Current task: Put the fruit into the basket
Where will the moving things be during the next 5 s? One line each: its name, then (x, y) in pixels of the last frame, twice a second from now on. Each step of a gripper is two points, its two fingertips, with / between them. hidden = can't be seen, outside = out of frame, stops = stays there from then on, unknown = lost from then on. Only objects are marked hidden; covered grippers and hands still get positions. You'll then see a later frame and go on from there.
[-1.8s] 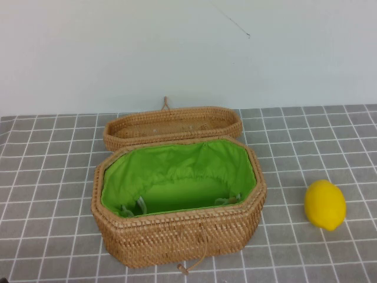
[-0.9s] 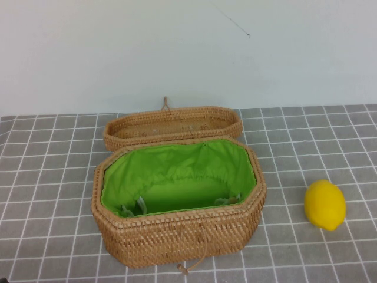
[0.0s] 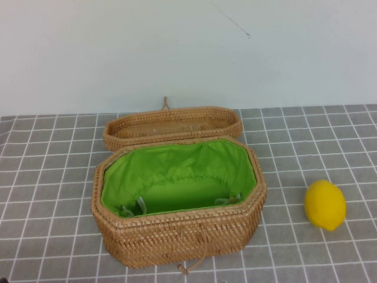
black gripper: outside outside outside outside outside outside outside (332, 183)/(376, 182) (320, 187)/(368, 186) (307, 195)/(356, 194) (303, 202)/(349, 202)

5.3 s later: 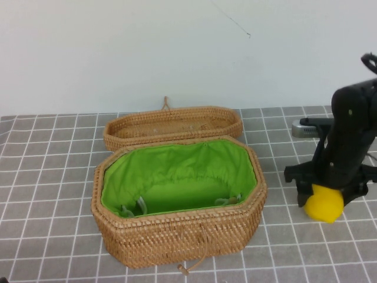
yellow lemon: (324, 200) (283, 129) (221, 162) (216, 183) (196, 190) (161, 203) stops
black gripper: (300, 206)/(345, 204) (259, 134)/(306, 127) (197, 170)/(242, 160) (193, 193)/(236, 179) (199, 192)/(236, 180) (228, 145)/(248, 137) (260, 77)/(271, 71) outside outside outside outside

